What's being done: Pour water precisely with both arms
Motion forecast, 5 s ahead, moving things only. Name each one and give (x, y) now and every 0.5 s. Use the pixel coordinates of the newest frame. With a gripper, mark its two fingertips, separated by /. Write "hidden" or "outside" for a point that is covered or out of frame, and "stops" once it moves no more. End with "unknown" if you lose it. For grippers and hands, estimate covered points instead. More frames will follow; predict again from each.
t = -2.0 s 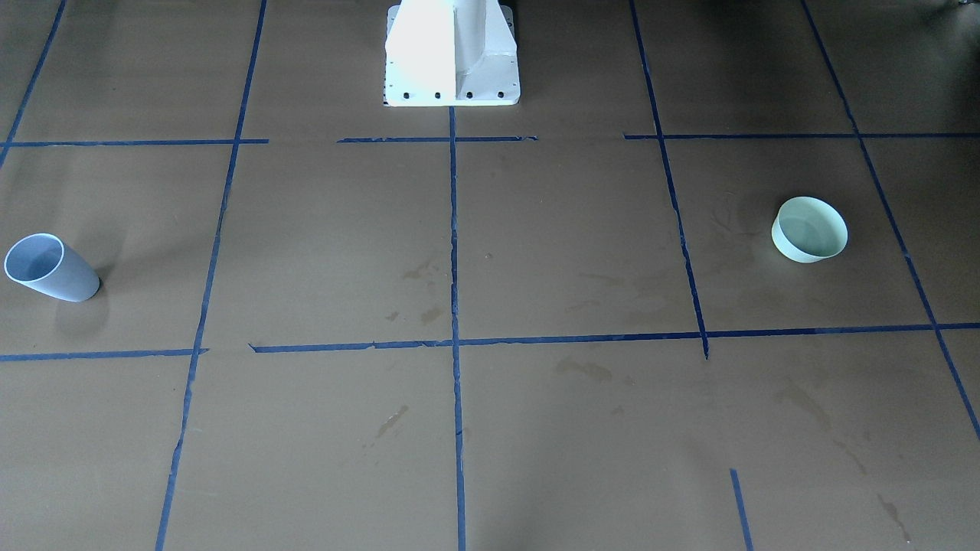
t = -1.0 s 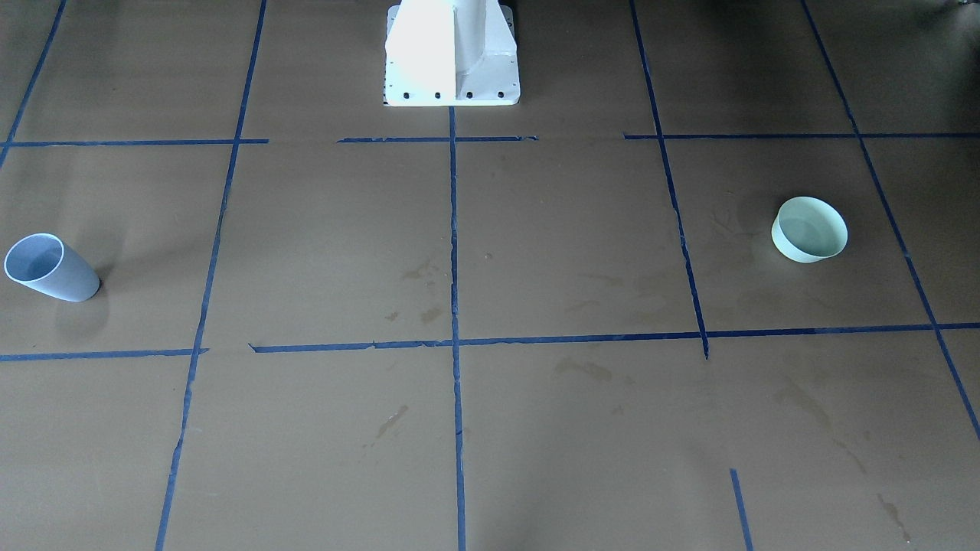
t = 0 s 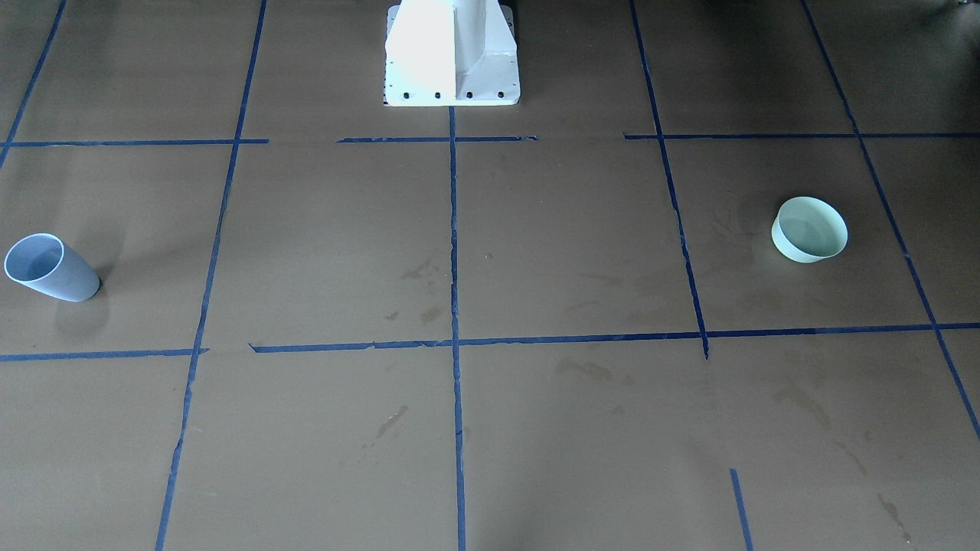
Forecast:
pale green bowl: (808, 230) (808, 230) (808, 230) (808, 230) (808, 230) (808, 230) (808, 230) (808, 230) (763, 240) (648, 235) (493, 222)
robot's left gripper: outside outside (961, 195)/(905, 191) (896, 217)/(847, 213) (877, 222)/(830, 218) (868, 223)/(826, 220) (856, 226)/(819, 223) (827, 234)/(822, 233) (766, 245)/(764, 245) (629, 237)/(628, 237) (523, 220)/(521, 220)

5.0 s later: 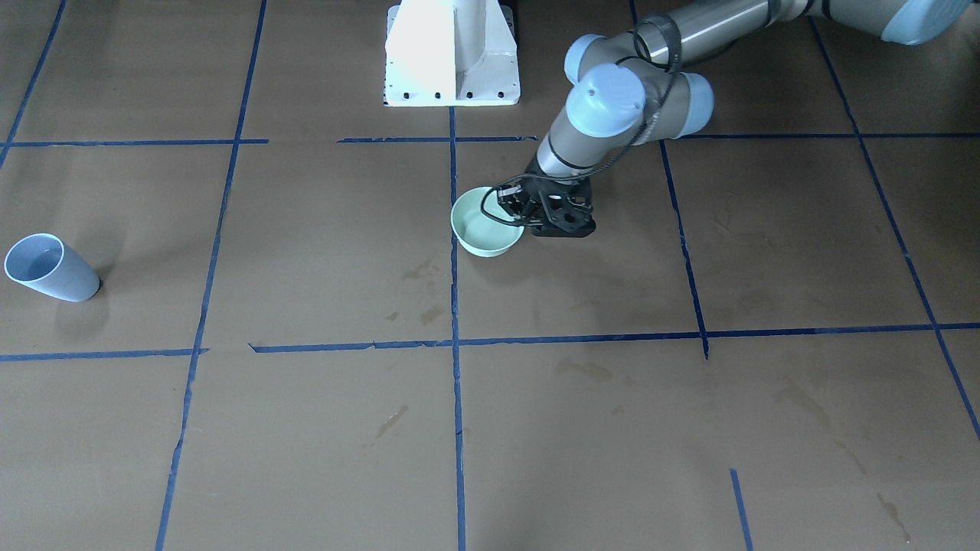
pale green bowl: (487, 222) (461, 228) (444, 233) stops
robot's left gripper: (521, 220)/(519, 220) (485, 226)/(484, 226) (479, 230)/(471, 230) (525, 216)/(479, 214) (553, 205)/(501, 202) (591, 197)/(539, 195) (657, 179)/(606, 179) (703, 179)/(652, 181) (709, 179)/(658, 181) stops
robot's right gripper: outside outside outside outside outside (42, 165)/outside (62, 163)/(4, 179) (73, 179)/(16, 189) (69, 198)/(11, 205) (73, 210)/(12, 217) (76, 220)/(14, 224)

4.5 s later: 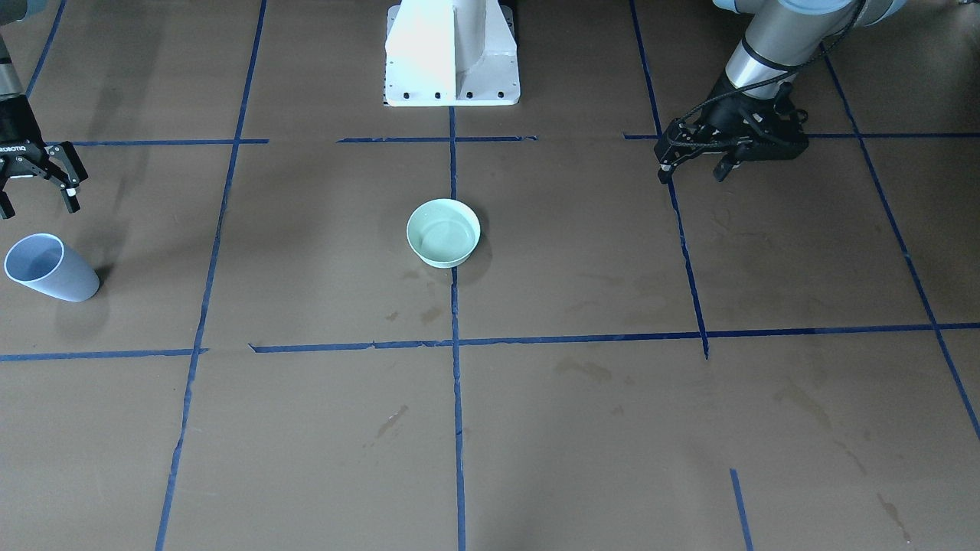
robot's right gripper: (74, 211)/(13, 217) (76, 221)/(15, 225) (82, 235)/(20, 238) (92, 241)/(31, 246) (97, 243)/(34, 249) (91, 248)/(28, 254) (73, 254)/(8, 258) (79, 256)/(14, 261) (91, 269)/(27, 273) (86, 273)/(22, 277) (83, 277)/(18, 280)

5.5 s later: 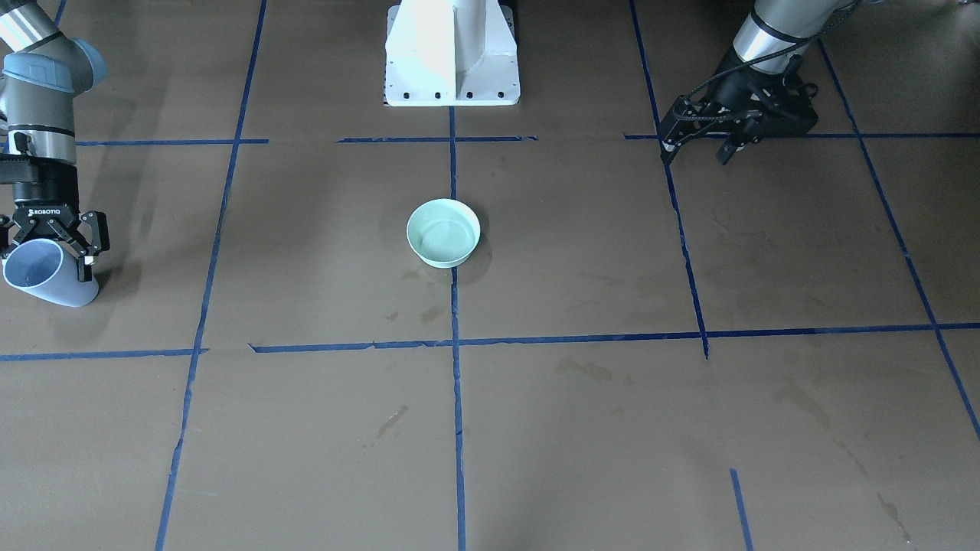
light blue cup: (51, 274) (72, 272) (158, 252) (244, 231) (307, 215) (354, 208) (382, 208) (384, 212) (385, 216) (391, 215) (398, 211)
robot's right gripper: (87, 279)/(26, 283) (107, 278)/(52, 284) (173, 265)/(117, 273) (277, 236)/(223, 241) (358, 213)/(308, 215) (395, 209)/(350, 209) (401, 212)/(360, 209) (398, 215)/(367, 208) (401, 223)/(380, 213) (398, 221)/(380, 210) (415, 214)/(384, 206)

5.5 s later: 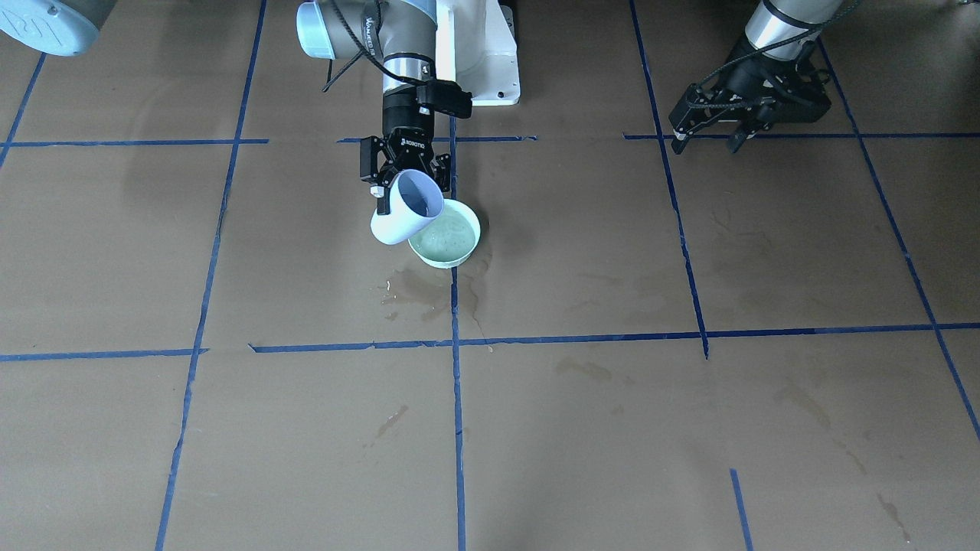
light blue cup: (406, 207) (353, 213) (301, 220) (240, 227) (161, 232) (83, 237) (56, 240) stops
robot's right gripper: (426, 213)/(383, 211) (410, 211)/(360, 213) (350, 215)/(299, 221) (277, 233)/(224, 238) (182, 245)/(127, 247) (107, 243)/(52, 245) (80, 253)/(26, 253) (82, 255)/(28, 255) (88, 254)/(36, 255) (88, 255)/(36, 255) (93, 249)/(32, 250)

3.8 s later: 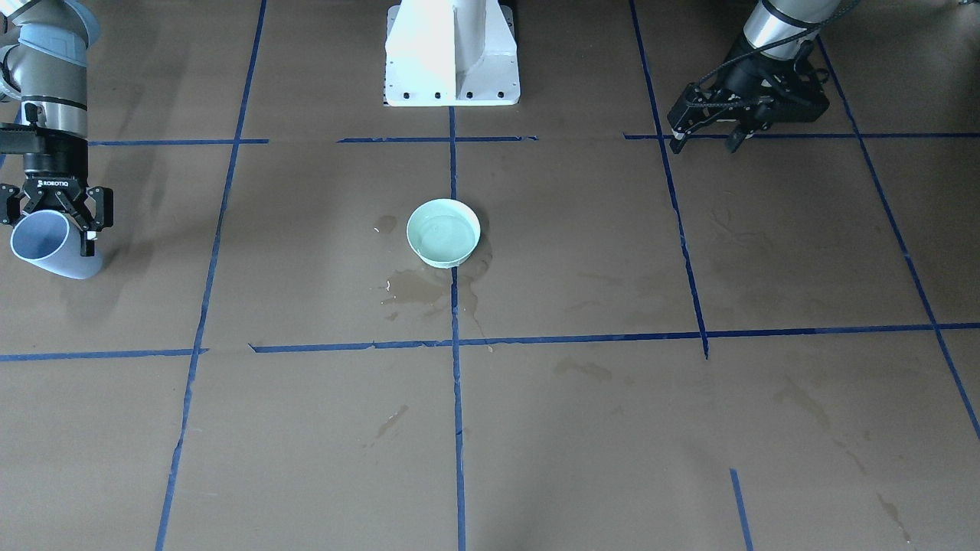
robot's left gripper: (724, 149)/(673, 150) (725, 149)/(674, 150) (724, 149)/(673, 150) (724, 148)/(672, 148) (724, 147)/(673, 147) (718, 147)/(668, 149) (660, 159)/(611, 164) (603, 168)/(554, 173) (552, 191)/(502, 196) (514, 209)/(466, 217) (494, 218)/(461, 224)
robot's right gripper: (87, 255)/(34, 255) (88, 255)/(36, 255) (92, 252)/(31, 252) (88, 239)/(26, 242) (79, 221)/(15, 226) (66, 212)/(1, 216) (38, 221)/outside outside outside outside outside

